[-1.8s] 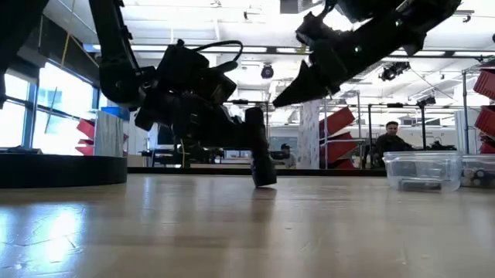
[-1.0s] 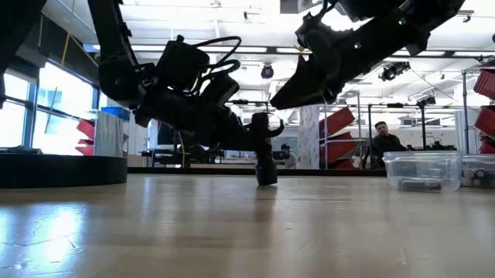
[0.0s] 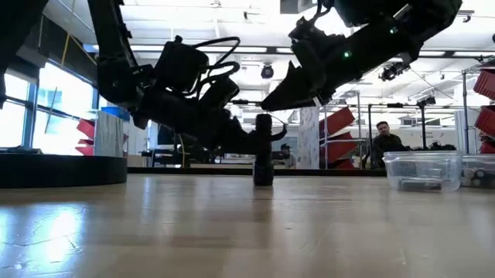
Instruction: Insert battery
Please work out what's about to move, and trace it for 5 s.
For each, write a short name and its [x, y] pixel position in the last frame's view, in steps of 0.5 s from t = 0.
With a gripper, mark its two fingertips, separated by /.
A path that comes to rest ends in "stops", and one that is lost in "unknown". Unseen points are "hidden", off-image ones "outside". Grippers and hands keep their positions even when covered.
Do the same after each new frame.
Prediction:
black flashlight body: [264, 156] [264, 156] [264, 156] [264, 156] [261, 148] [254, 129] [247, 120] [254, 158] [254, 159] [248, 157] [240, 155]
black flashlight cap with strap: [265, 122] [265, 122] [265, 122] [265, 122] [262, 112] [261, 88] [251, 76] [266, 125] [266, 126] [263, 138] [264, 157]
left gripper: [270, 151]/[267, 146] [272, 151]/[268, 147] [273, 151]/[270, 147] [274, 151]/[270, 148] [271, 145]/[271, 141] [263, 130]/[273, 124] [249, 110]/[273, 105] [262, 150]/[275, 148] [262, 150]/[275, 148] [255, 151]/[266, 149] [248, 152]/[257, 149]
right gripper: [266, 110]/[261, 104] [261, 115]/[256, 109] [257, 119]/[252, 113] [255, 125]/[251, 119] [254, 117]/[250, 111] [254, 93]/[251, 88] [244, 77]/[241, 71] [268, 80]/[261, 75] [296, 91]/[290, 85] [286, 122]/[282, 116] [271, 140]/[268, 135]

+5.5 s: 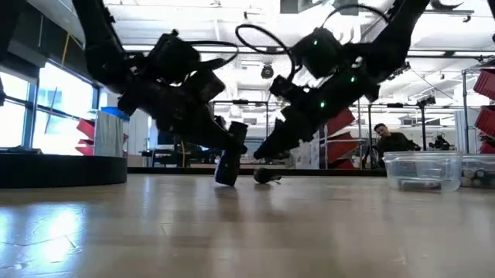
black flashlight body: [231, 154] [229, 107] [230, 80] [230, 68] [234, 66] [265, 114] [282, 141] [296, 161] [299, 156] [308, 163] [300, 164]
white battery holder: hidden hidden hidden hidden hidden hidden hidden [271, 173] [263, 175] stops
left gripper: [241, 152]/[247, 149] [237, 103]/[241, 101] [236, 73]/[240, 72] [235, 60]/[241, 59] [239, 59]/[244, 57] [222, 123]/[224, 120] [230, 154]/[233, 151] [238, 180]/[243, 177] [241, 185]/[245, 181] [219, 185]/[224, 180] [217, 185]/[221, 179]
right gripper: [257, 159]/[254, 154] [254, 136]/[250, 131] [238, 108]/[235, 101] [230, 90]/[227, 83] [230, 89]/[227, 80] [282, 134]/[276, 126] [297, 154]/[288, 147] [310, 168]/[298, 163] [315, 162]/[303, 157] [324, 169]/[314, 163] [315, 171]/[307, 168]

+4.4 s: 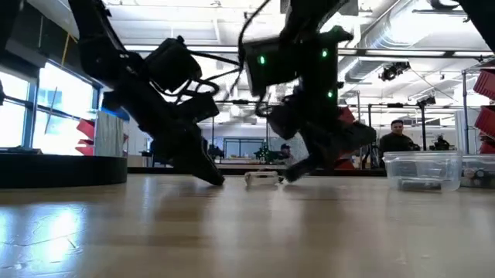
black flashlight body: [310, 163] [302, 164] [275, 163] [269, 170] stops
white battery holder: [261, 178] [261, 178] [261, 178] [261, 178] [261, 178] [265, 178] [267, 178] [266, 178] [266, 178] [270, 178] [275, 168]
left gripper: [219, 185]/[224, 180] [217, 185]/[222, 179] [217, 185]/[221, 179] [221, 181]/[225, 176] [234, 164]/[240, 159] [252, 175]/[257, 170] [263, 187]/[268, 182] [263, 187]/[268, 182] [263, 187]/[268, 182] [263, 187]/[268, 182] [264, 178]/[268, 170]
right gripper: [326, 168]/[316, 162] [317, 171]/[308, 167] [291, 173]/[284, 169] [286, 180]/[280, 177] [312, 158]/[305, 151] [330, 139]/[322, 132] [332, 121]/[323, 114] [333, 105]/[325, 97] [326, 114]/[321, 108] [306, 130]/[302, 123] [298, 135]/[294, 127]

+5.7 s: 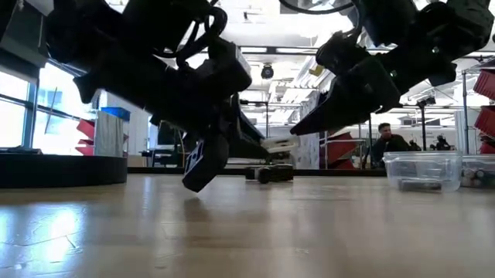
white battery holder: [280, 144] [282, 143] [282, 172] stops
left gripper: [268, 158]/[268, 142] [271, 159]/[268, 141] [268, 185]/[265, 169] [268, 185]/[265, 170] [268, 186]/[265, 172] [268, 188]/[266, 176] [270, 189]/[273, 183] [269, 188]/[272, 182] [268, 187]/[271, 181] [268, 187]/[271, 181] [272, 188]/[276, 182]
right gripper: [295, 135]/[290, 130] [314, 127]/[305, 120] [298, 161]/[291, 156] [295, 177]/[289, 173] [293, 186]/[288, 183] stops

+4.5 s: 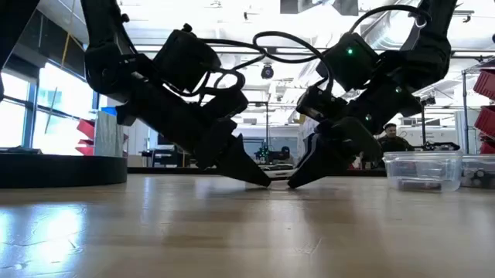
left gripper: [268, 187]/[271, 181] [272, 188]/[276, 182] [274, 189]/[278, 182] [275, 187]/[278, 180] [277, 184]/[280, 178] [277, 186]/[279, 180] stops
right gripper: [292, 188]/[288, 184] [292, 188]/[288, 184] [293, 188]/[288, 184] [293, 188]/[288, 184] [293, 188]/[289, 184] [294, 188]/[289, 184] [294, 188]/[290, 184] [330, 175]/[324, 171] [388, 152]/[381, 150] [410, 161]/[404, 159] [411, 185]/[403, 182]

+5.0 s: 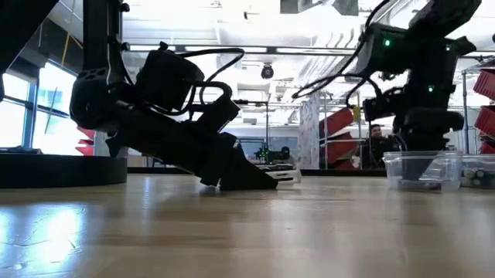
small battery: [420, 185] [418, 185] [415, 162] [329, 126] [281, 147] [274, 160] [283, 169] [284, 171] stops
right gripper: [411, 185]/[403, 182] [410, 185]/[403, 182] [409, 160]/[402, 158] [321, 120]/[316, 117] [274, 135]/[269, 130] [266, 152]/[261, 147] [273, 162]/[269, 158] [271, 165]/[267, 161] [276, 173]/[271, 169] [276, 173]/[271, 169] [268, 162]/[262, 158]

